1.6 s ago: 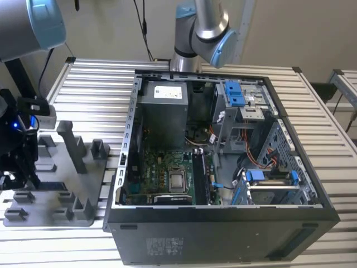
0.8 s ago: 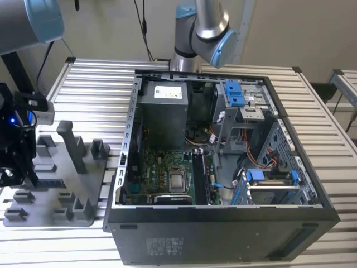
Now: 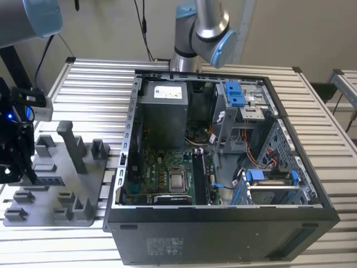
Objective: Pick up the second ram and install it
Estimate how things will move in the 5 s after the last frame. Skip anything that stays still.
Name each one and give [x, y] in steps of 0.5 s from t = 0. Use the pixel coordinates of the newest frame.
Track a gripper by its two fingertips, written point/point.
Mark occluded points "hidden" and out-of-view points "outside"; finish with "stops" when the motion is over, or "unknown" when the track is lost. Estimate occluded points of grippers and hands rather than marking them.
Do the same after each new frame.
RAM stick: [35, 181] [33, 179] [32, 177] [31, 175] [30, 174] [29, 172] [28, 171] [27, 169] [26, 168] [25, 167] [24, 165]
black robot gripper: [33, 183]/[34, 180] [32, 180]/[33, 178] [30, 179]/[31, 176] [29, 177]/[30, 174] [28, 175]/[29, 173] [27, 174]/[28, 171] [26, 172]/[27, 169] [25, 171]/[26, 168] [24, 170]/[25, 167] [23, 168]/[24, 166] [22, 167]/[23, 164]

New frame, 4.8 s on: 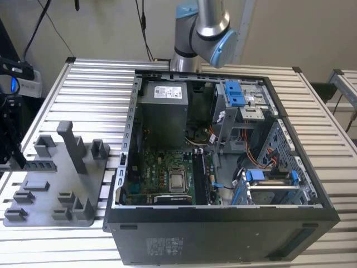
RAM stick: [24, 166] [23, 164] [22, 163] [21, 161] [19, 160] [18, 159] [17, 158] [16, 157] [14, 155] [12, 153] [10, 150]
black robot gripper: [22, 167]/[23, 165] [21, 166]/[22, 163] [20, 165]/[21, 162] [19, 163]/[20, 160] [18, 162]/[19, 159] [17, 161]/[18, 158] [16, 160]/[17, 157] [15, 159]/[16, 156] [13, 157]/[14, 154] [11, 154]/[12, 152] [9, 152]/[10, 149]

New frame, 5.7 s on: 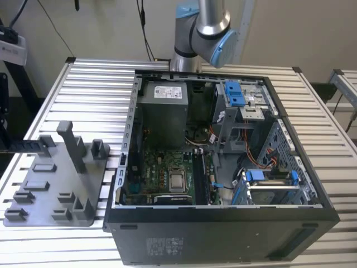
RAM stick: [8, 146] [6, 143] [4, 139] [1, 136] [0, 133] [0, 130] [0, 126] [0, 121] [0, 117] [0, 114] [0, 114]
black robot gripper: [7, 148]/[8, 145] [4, 144]/[5, 142] [2, 141]/[3, 138] [0, 138]/[1, 135] outside outside outside outside outside outside outside

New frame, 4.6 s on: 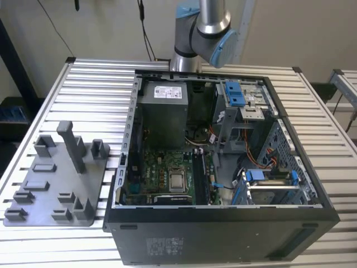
RAM stick: [0, 114] [0, 114] [0, 113] [0, 113] [0, 112] [0, 110] [1, 109] [5, 108] [9, 108] [12, 108] [17, 108]

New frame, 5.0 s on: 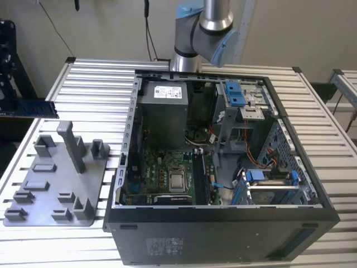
RAM stick: [17, 108] [21, 108] [26, 108] [33, 108] [41, 108] [48, 108] [55, 108] [62, 108] [69, 108] [76, 108] [82, 108]
black robot gripper: [13, 109]/[15, 107] [18, 109]/[19, 107] [24, 109]/[25, 107] [30, 109]/[32, 107] [38, 109]/[40, 107] [46, 109]/[47, 107] [54, 109]/[55, 107] [60, 109]/[62, 107] [67, 109]/[68, 107] [74, 109]/[75, 107] [80, 109]/[81, 107]

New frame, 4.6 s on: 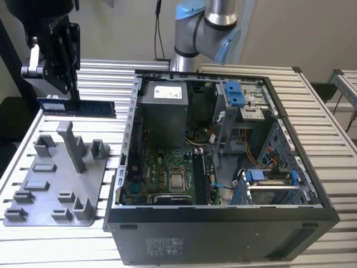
RAM stick: [77, 108] [83, 108] [90, 108] [96, 108] [101, 108] [107, 108] [112, 108] [117, 108] [123, 108] [128, 108] [134, 109]
black robot gripper: [75, 109]/[76, 107] [82, 109]/[83, 107] [88, 109]/[89, 107] [94, 109]/[95, 107] [100, 110]/[101, 107] [105, 110]/[106, 107] [111, 110]/[111, 107] [116, 110]/[117, 107] [122, 110]/[122, 107] [127, 110]/[128, 107] [133, 110]/[134, 107]

